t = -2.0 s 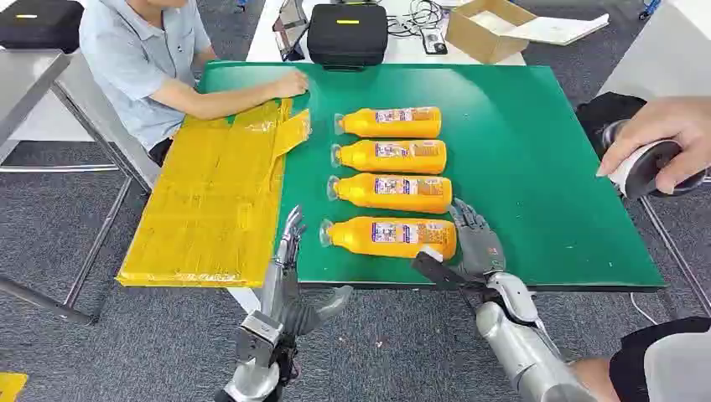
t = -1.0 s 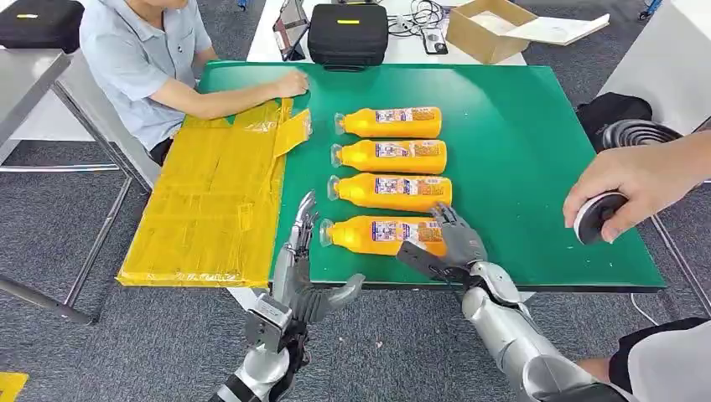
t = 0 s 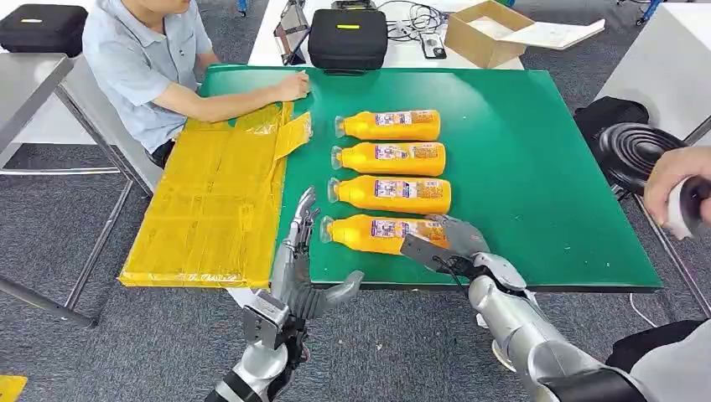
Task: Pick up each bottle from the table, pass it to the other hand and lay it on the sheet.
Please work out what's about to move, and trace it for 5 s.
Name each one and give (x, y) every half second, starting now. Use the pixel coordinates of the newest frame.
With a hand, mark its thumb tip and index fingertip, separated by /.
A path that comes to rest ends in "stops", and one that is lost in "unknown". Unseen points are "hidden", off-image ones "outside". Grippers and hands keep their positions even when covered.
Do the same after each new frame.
orange juice bottle: (391, 234) (383, 244) (378, 251) (379, 250) (379, 249) (379, 249) (368, 245) (324, 229) (315, 233) (313, 239) (295, 258)
left robot hand: (360, 273)/(312, 189) (319, 261)/(276, 202) (286, 250)/(246, 213) (281, 249)/(241, 213) (279, 248)/(239, 213) (279, 248)/(238, 213) (288, 257)/(256, 223) (325, 295)/(325, 264) (316, 292)/(311, 258) (284, 277)/(275, 240) (287, 287)/(271, 217)
right robot hand: (409, 242)/(428, 217) (404, 270)/(423, 234) (400, 292)/(420, 245) (401, 290)/(421, 243) (401, 289)/(421, 242) (401, 289)/(421, 242) (391, 287)/(412, 239) (348, 282)/(376, 226) (342, 285)/(368, 228) (340, 291)/(366, 235) (329, 311)/(347, 252)

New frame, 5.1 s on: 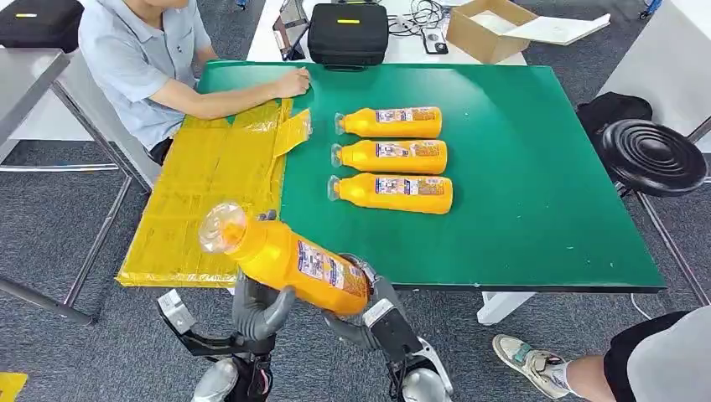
orange juice bottle: (291, 262) (282, 271) (290, 278) (294, 280) (289, 267) (279, 246) (269, 225) (257, 228) (263, 221) (256, 199) (240, 207)
white and black handheld device: hidden hidden hidden hidden hidden hidden hidden hidden (658, 211) (560, 211) (549, 217)
left robot hand: (290, 290)/(272, 212) (302, 300)/(277, 220) (307, 303)/(294, 239) (306, 300)/(303, 247) (303, 285)/(301, 237) (300, 263)/(289, 218) (297, 241)/(278, 199) (284, 240)/(264, 194) (264, 253)/(263, 179) (274, 227)/(267, 170) (266, 227)/(254, 179)
right robot hand: (327, 315)/(342, 255) (318, 319)/(333, 261) (322, 328)/(335, 270) (326, 334)/(338, 275) (333, 333)/(343, 265) (341, 329)/(349, 249) (349, 325)/(355, 232) (422, 305)/(438, 204) (438, 289)/(458, 193) (420, 298)/(437, 191) (408, 298)/(423, 194)
human hand on the right: outside outside outside outside outside outside outside outside (680, 189)/(603, 183) (567, 173)/(515, 181) (543, 179)/(501, 188)

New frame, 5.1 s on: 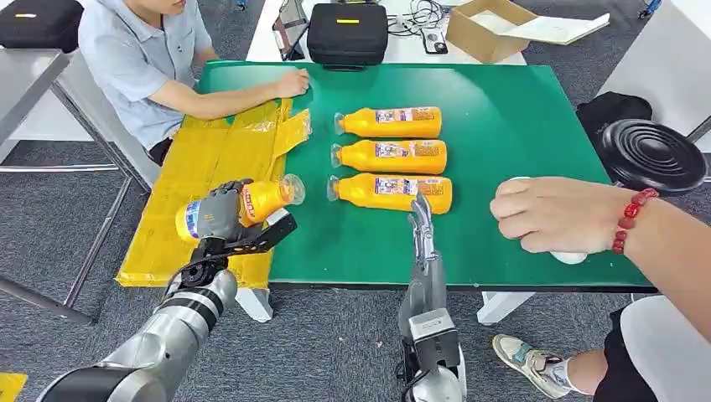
orange juice bottle: (237, 209) (228, 222) (235, 222) (259, 229) (274, 235) (272, 234) (245, 211) (218, 118) (222, 112) (226, 105) (226, 105)
orange juice bottle: (393, 192) (393, 192) (393, 192) (393, 193) (408, 211) (423, 236) (409, 239) stops
white and black handheld device: (547, 219) (559, 227) (639, 195) hidden hidden hidden (690, 77) (663, 69) (630, 104) (597, 139) (587, 154)
left robot hand: (264, 227)/(251, 181) (260, 240)/(249, 199) (269, 238)/(257, 195) (303, 243)/(292, 190) (307, 228)/(275, 166) (282, 203)/(222, 141) (256, 209)/(208, 165) (250, 221)/(190, 172) (262, 215)/(205, 164) (274, 209)/(220, 155) (282, 206)/(230, 152)
right robot hand: (405, 298)/(420, 194) (401, 302)/(413, 197) (399, 303)/(410, 200) (400, 304)/(410, 203) (407, 298)/(418, 205) (410, 290)/(427, 211) (397, 294)/(432, 223) (431, 278)/(468, 218) (433, 265)/(468, 213) (435, 252)/(469, 208) (427, 251)/(459, 208)
human hand on the left: (302, 69)/(309, 79) (302, 70)/(309, 80) (294, 56)/(295, 53) (321, 121)/(322, 125) (355, 193)/(361, 207) (361, 222)/(370, 237) (315, 200)/(318, 222) (253, 111)/(267, 124) (264, 124)/(276, 135) (276, 138)/(284, 145) (276, 138)/(284, 145)
human hand on the right: (539, 180)/(498, 190) (553, 190)/(509, 200) (653, 158)/(585, 168) outside outside outside (701, 91)/(663, 68) (661, 87)/(625, 64) (633, 121)/(594, 104) (604, 155)/(563, 143) (596, 172)/(557, 161)

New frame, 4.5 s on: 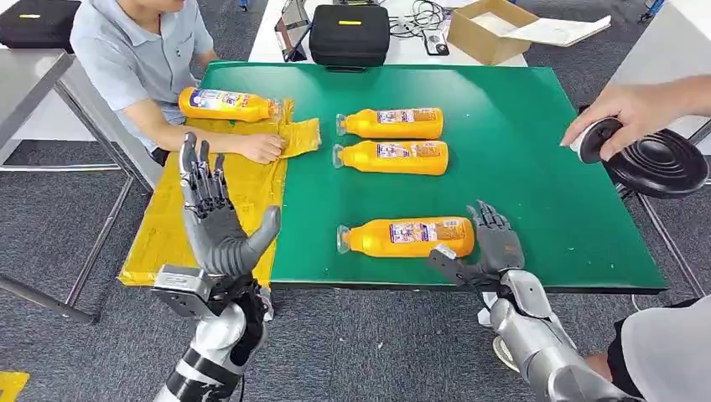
orange juice bottle: (409, 238) (408, 238) (407, 238) (406, 237) (403, 236) (403, 235) (406, 235) (420, 227) (421, 220) (383, 230) (345, 240)
white and black handheld device: (597, 139) (587, 154) (577, 170) (571, 176) (573, 170) (587, 150) (625, 111) (674, 87) (705, 82) hidden hidden
left robot hand: (274, 209)/(220, 155) (282, 206)/(230, 152) (290, 203)/(240, 148) (295, 201)/(248, 146) (296, 201)/(250, 146) (294, 200)/(248, 147) (281, 199)/(237, 150) (279, 209)/(250, 173) (298, 232)/(288, 201) (312, 247)/(295, 199) (325, 263)/(302, 197)
right robot hand: (435, 252)/(469, 208) (427, 251)/(459, 208) (419, 250)/(450, 208) (416, 249)/(443, 210) (420, 250)/(438, 215) (425, 255)/(439, 219) (431, 262)/(445, 221) (443, 263)/(460, 222) (444, 264)/(465, 221) (414, 272)/(430, 222) (385, 279)/(395, 224)
human hand on the right: (604, 155)/(563, 143) (596, 172)/(557, 161) (588, 188)/(550, 178) (583, 195)/(547, 186) (582, 187)/(550, 179) (595, 164)/(563, 159) (638, 120)/(597, 124) (683, 87)/(639, 106) (702, 75)/(667, 98) outside outside

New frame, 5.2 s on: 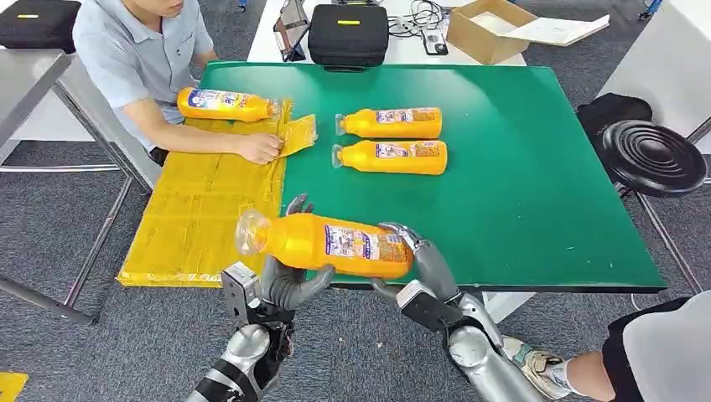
orange juice bottle: (330, 244) (344, 252) (358, 259) (373, 260) (365, 267) (355, 276) (353, 276) (352, 273) (354, 266) (361, 250) (362, 242)
left robot hand: (331, 269)/(304, 197) (331, 263)/(319, 207) (332, 258)/(334, 217) (341, 274)/(342, 222) (345, 297)/(332, 225) (345, 313)/(323, 230) (328, 301)/(306, 227) (306, 281)/(288, 223) (295, 274)/(276, 223) (299, 288)/(274, 229) (297, 301)/(279, 239)
right robot hand: (373, 282)/(381, 224) (361, 288)/(380, 235) (349, 293)/(379, 245) (345, 297)/(380, 252) (343, 303)/(376, 258) (340, 310)/(370, 265) (336, 312)/(366, 269) (331, 314)/(363, 272) (332, 311)/(364, 269) (339, 299)/(371, 259) (346, 290)/(376, 251)

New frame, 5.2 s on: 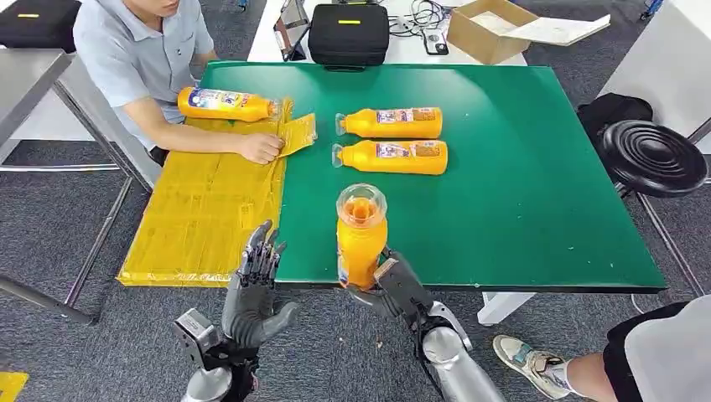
orange juice bottle: (361, 240) (332, 243) (305, 257) (298, 265) (284, 267) (282, 265) (286, 265) (282, 258) (264, 237) (237, 212) (247, 203)
left robot hand: (294, 305)/(283, 244) (311, 314)/(297, 249) (322, 303)/(291, 237) (315, 299)/(284, 212) (307, 295)/(279, 212) (303, 293)/(284, 233) (301, 292)/(291, 234) (296, 280)/(282, 229) (284, 254)/(256, 214) (263, 229)/(222, 187) (270, 225)/(253, 172)
right robot hand: (348, 288)/(378, 249) (342, 287)/(358, 234) (320, 291)/(334, 243) (310, 293)/(323, 248) (302, 294)/(314, 254) (299, 293)/(312, 254) (305, 304)/(311, 252) (308, 319)/(303, 241) (331, 309)/(331, 231) (384, 268)/(401, 209) (417, 265)/(432, 200)

